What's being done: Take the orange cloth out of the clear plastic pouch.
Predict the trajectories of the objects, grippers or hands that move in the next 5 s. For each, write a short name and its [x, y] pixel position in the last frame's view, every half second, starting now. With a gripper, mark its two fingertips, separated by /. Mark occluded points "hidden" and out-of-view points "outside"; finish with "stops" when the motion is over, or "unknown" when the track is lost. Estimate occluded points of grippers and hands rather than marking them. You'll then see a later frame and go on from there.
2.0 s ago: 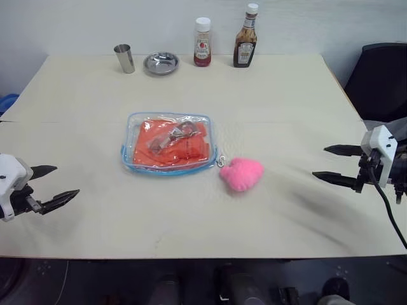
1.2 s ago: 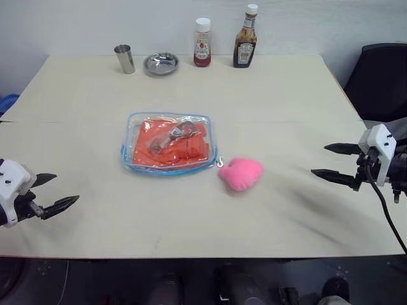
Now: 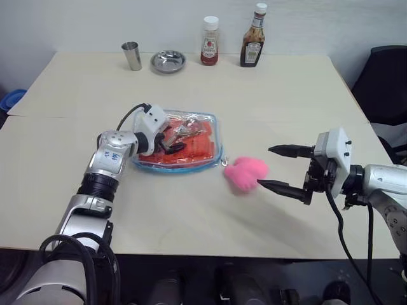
clear plastic pouch with blue zipper: [176, 141] [175, 141] [178, 140] [174, 141] [174, 141] [177, 145] [182, 153] [183, 158] stops
orange cloth: [177, 142] [176, 141] [179, 140] [175, 141] [174, 141] [177, 145] [183, 153] [184, 157] stops
pink plush zipper charm: [246, 173] [245, 173] [249, 174] [245, 174] [245, 173] [246, 174] [249, 176] [251, 177] [251, 178] [251, 180] [251, 185]
brown strap keychain in clear wrapper: [179, 133] [176, 127] [48, 153] [45, 178] hidden [45, 178] [45, 178] [45, 178] hidden hidden hidden
left gripper: [170, 127]/[186, 146] [173, 132]/[176, 135] [53, 162]/[57, 165] [25, 163]/[51, 163] [142, 150]/[145, 172] [152, 163]/[154, 172] [160, 175]/[160, 183] [165, 180]/[164, 194] [169, 161]/[171, 181] [176, 156]/[179, 177] [190, 158]/[191, 179]
right gripper: [268, 149]/[257, 181] [266, 151]/[255, 183] [240, 151]/[236, 186] [235, 152]/[233, 186] [242, 155]/[237, 187] [251, 159]/[243, 191] [262, 163]/[250, 190] [275, 166]/[258, 182] [268, 166]/[256, 172] [261, 171]/[256, 176] [260, 176]/[256, 183]

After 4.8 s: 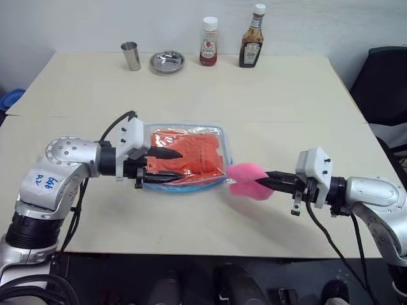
pink plush zipper charm: [250, 181] [252, 190] [247, 207] [232, 210] [231, 211] [233, 212] [232, 214] [235, 214] [240, 212] [238, 212] [234, 212]
left gripper: [183, 156]/[186, 176] [200, 162]/[199, 182] [203, 168]/[202, 189] [205, 171]/[204, 192] [214, 185]/[210, 204] [224, 201]/[216, 218] [225, 209]/[218, 229] [209, 202]/[211, 226] [227, 200]/[224, 219] [238, 207]/[228, 221] [231, 214]/[224, 221]
right gripper: [259, 173]/[255, 180] [262, 182]/[257, 188] [252, 201]/[247, 205] [240, 203]/[236, 206] [249, 188]/[244, 198] [263, 170]/[257, 189] [267, 155]/[262, 180] [236, 159]/[240, 181] [251, 161]/[256, 184] [277, 158]/[280, 182] [266, 153]/[268, 178]

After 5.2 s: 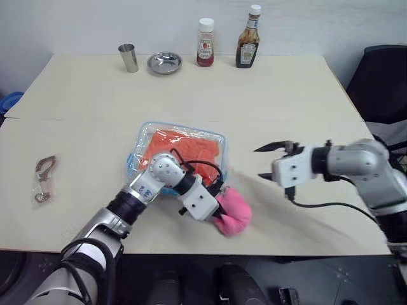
clear plastic pouch with blue zipper: [178, 158] [177, 158] [175, 157] [183, 156] [196, 155] [199, 160] [203, 161] [207, 162] [206, 162] [208, 159] [217, 152]
orange cloth: [179, 158] [179, 158] [177, 157] [185, 156] [197, 154] [200, 160] [204, 161] [207, 162] [206, 162] [208, 160] [218, 154]
pink plush zipper charm: [231, 212] [226, 212] [227, 211] [198, 204] [156, 187] [124, 175] [139, 173] [142, 161] [141, 161] [144, 163] [157, 170]
left gripper: [227, 214]/[223, 219] [220, 218]/[218, 223] [222, 217]/[219, 222] [191, 204]/[189, 210] [147, 184]/[149, 190] [114, 168]/[118, 174] [134, 148]/[143, 161] [150, 123]/[159, 138] [164, 158]/[167, 169] [175, 174]/[176, 177] [190, 158]/[192, 162]
right gripper: [254, 151]/[257, 175] [218, 166]/[225, 187] [216, 175]/[218, 179] [225, 173]/[229, 177] [237, 174]/[241, 177] [244, 177]/[248, 183] [251, 173]/[254, 196] [260, 173]/[258, 205] [261, 180]/[258, 212] [259, 184]/[255, 215] [240, 178]/[237, 197]

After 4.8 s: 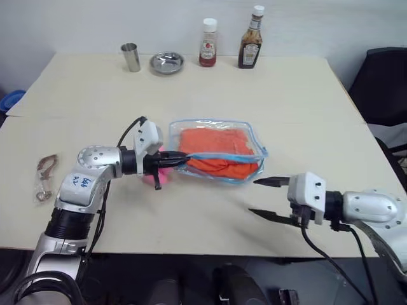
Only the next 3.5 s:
clear plastic pouch with blue zipper: [216, 151] [218, 154] [219, 155] [222, 154] [226, 152] [227, 149] [202, 140] [214, 157]
orange cloth: [218, 153] [218, 156] [218, 157] [222, 167] [227, 176] [230, 195] [280, 193] [297, 167]
pink plush zipper charm: [156, 167] [160, 173] [162, 176] [163, 174] [164, 171] [164, 167] [151, 167] [154, 184]
left gripper: [188, 154]/[191, 158] [192, 163]/[195, 166] [196, 166]/[198, 170] [195, 160]/[197, 163] [193, 153]/[195, 156] [190, 144]/[191, 147] [170, 143]/[172, 146] [181, 179]/[183, 183]
right gripper: [252, 182]/[248, 209] [221, 172]/[219, 180] [215, 168]/[209, 186] [222, 183]/[220, 196] [229, 197]/[231, 206] [239, 216]/[245, 222] [296, 212]/[300, 217] [289, 186]/[288, 190]

